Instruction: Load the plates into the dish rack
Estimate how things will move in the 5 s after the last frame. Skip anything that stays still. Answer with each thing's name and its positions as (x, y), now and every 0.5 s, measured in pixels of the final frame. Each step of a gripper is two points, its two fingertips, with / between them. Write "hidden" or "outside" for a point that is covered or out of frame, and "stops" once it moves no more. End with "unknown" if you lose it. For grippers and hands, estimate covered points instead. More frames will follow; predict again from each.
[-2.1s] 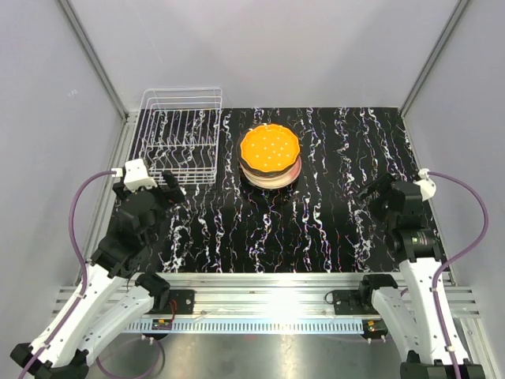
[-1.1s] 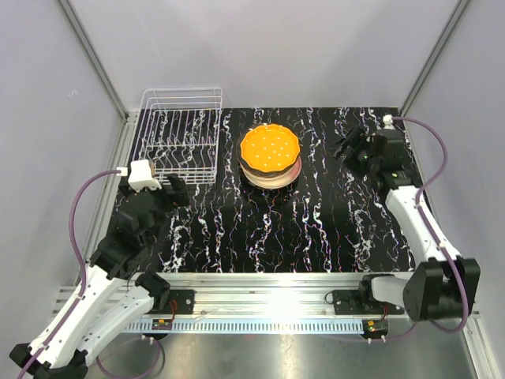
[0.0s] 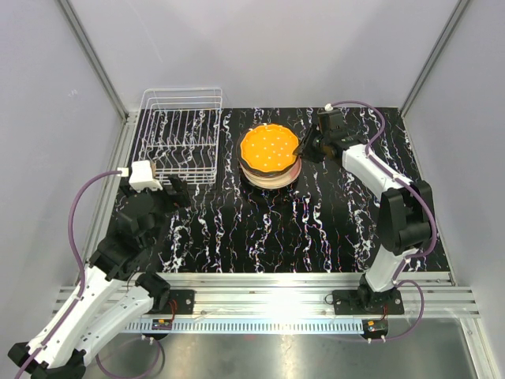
robot's left gripper: (155, 184)/(185, 181) (155, 184)/(186, 180) (155, 184)/(186, 180) (156, 184)/(187, 181) (157, 184)/(188, 181) (158, 184)/(188, 182) (162, 186)/(192, 183) (190, 191)/(216, 187) (213, 193)/(236, 186) (227, 188)/(247, 179) (239, 182)/(256, 170)

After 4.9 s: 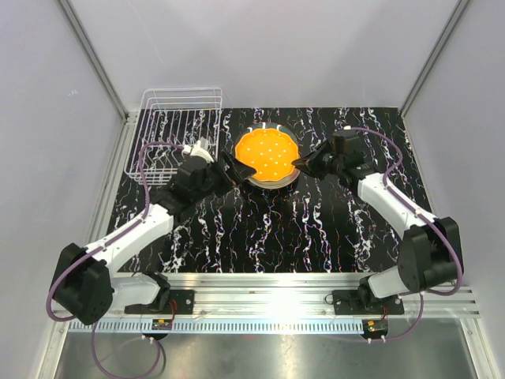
orange polka-dot plate: (267, 155) (264, 160) (261, 165) (247, 170) (233, 175) (204, 154) (172, 141) (153, 137) (151, 144) (148, 145) (150, 140)
robot's left gripper: (238, 182)/(255, 170) (243, 177)/(258, 165) (245, 165)/(248, 163) (233, 159)/(237, 157) (217, 172)/(222, 171) (182, 144)/(189, 144) (138, 133)/(145, 132) (135, 123)/(142, 123) (137, 137)/(143, 137) (130, 140)/(136, 139) (131, 135)/(137, 134)
robot's right gripper: (295, 163)/(295, 163) (294, 170)/(294, 170) (290, 176)/(290, 176) (281, 168)/(283, 171) (274, 156)/(279, 164) (284, 159)/(293, 166) (293, 187)/(307, 190) (291, 194)/(305, 195) (276, 180)/(288, 179) (269, 183)/(281, 182) (265, 187)/(277, 186)

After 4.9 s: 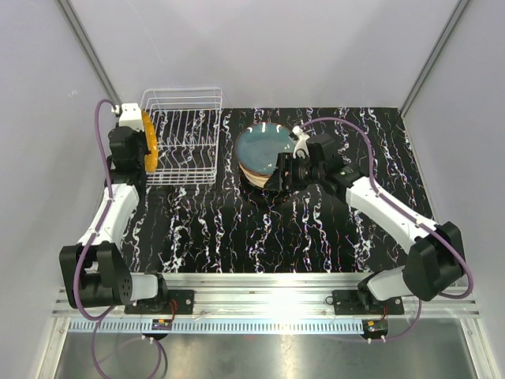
orange polka-dot plate: (148, 141) (159, 137) (170, 109) (172, 100) (170, 100) (165, 105) (152, 112) (154, 111) (166, 115) (148, 120) (147, 127)
robot's left gripper: (131, 135)/(137, 135) (146, 130)/(152, 130) (167, 90)/(173, 91) (164, 88)/(170, 90) (166, 90)/(171, 93) (162, 88)/(167, 91) (133, 107)/(139, 110) (165, 102)/(171, 104) (152, 109)/(158, 109) (139, 115)/(145, 116) (139, 121)/(145, 122)
robot's right gripper: (266, 186)/(278, 185) (263, 188)/(275, 187) (263, 188)/(275, 187) (264, 189)/(275, 188) (264, 189)/(276, 188) (264, 188)/(274, 188) (262, 188)/(272, 187) (261, 187)/(271, 186) (262, 191)/(271, 190) stops

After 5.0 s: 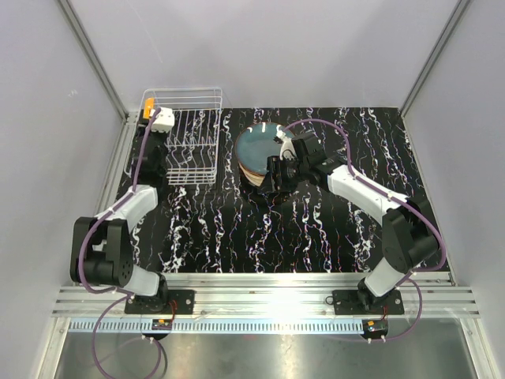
orange polka-dot plate: (147, 127) (142, 132) (142, 135) (144, 140) stops
robot's left gripper: (139, 122)/(145, 122) (134, 126)/(140, 126) (134, 131)/(140, 130) (137, 135)/(143, 135) (130, 135)/(139, 134) (123, 133)/(141, 131) (114, 127)/(138, 123) (114, 128)/(143, 124) (119, 140)/(148, 133) (159, 152)/(187, 153) (162, 156)/(192, 158)
robot's right gripper: (259, 191)/(268, 190) (259, 191)/(268, 190) (259, 193)/(268, 192) (259, 194)/(268, 193) (259, 194)/(267, 193) (259, 194)/(267, 193) (258, 194)/(268, 193) (258, 192)/(270, 190) (266, 185)/(279, 185) (291, 162)/(301, 166) (294, 157)/(306, 162)

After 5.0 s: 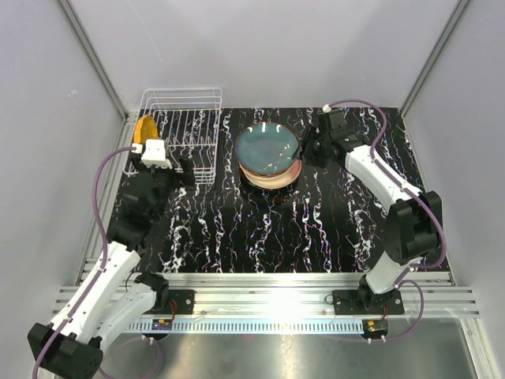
robot's left gripper: (161, 156)/(191, 158) (165, 136)/(189, 133) (138, 130)/(159, 123) (119, 135)/(139, 126) (114, 134)/(135, 125) (107, 139)/(129, 128) (119, 130)/(143, 122) (124, 138)/(147, 132) (116, 143)/(139, 135) (125, 140)/(139, 135) (118, 145)/(142, 135)

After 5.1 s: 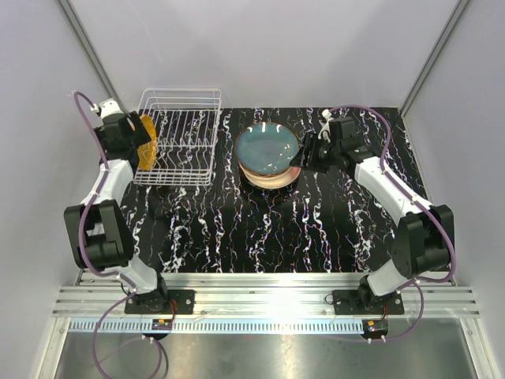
teal plate with brown rim: (267, 149) (267, 149) (267, 149) (267, 148) (271, 150) (273, 152) (271, 156) stops
robot's left gripper: (114, 144)/(139, 133) (118, 159)/(142, 144) (143, 165)/(168, 153) (155, 166)/(181, 159) (156, 168)/(183, 163) (161, 167)/(187, 163) (206, 170)/(226, 165) (242, 183)/(260, 175) (249, 182)/(265, 170) (254, 176)/(263, 168) (254, 167)/(257, 164)
robot's right gripper: (292, 164)/(303, 167) (288, 159)/(298, 163) (287, 159)/(294, 163) (291, 160)/(293, 161) (296, 160)/(297, 160) (300, 158)/(301, 158) (294, 167)/(295, 167) (293, 164)/(293, 165) (291, 167)/(292, 167) (292, 173)/(292, 173) (291, 177)/(291, 177)

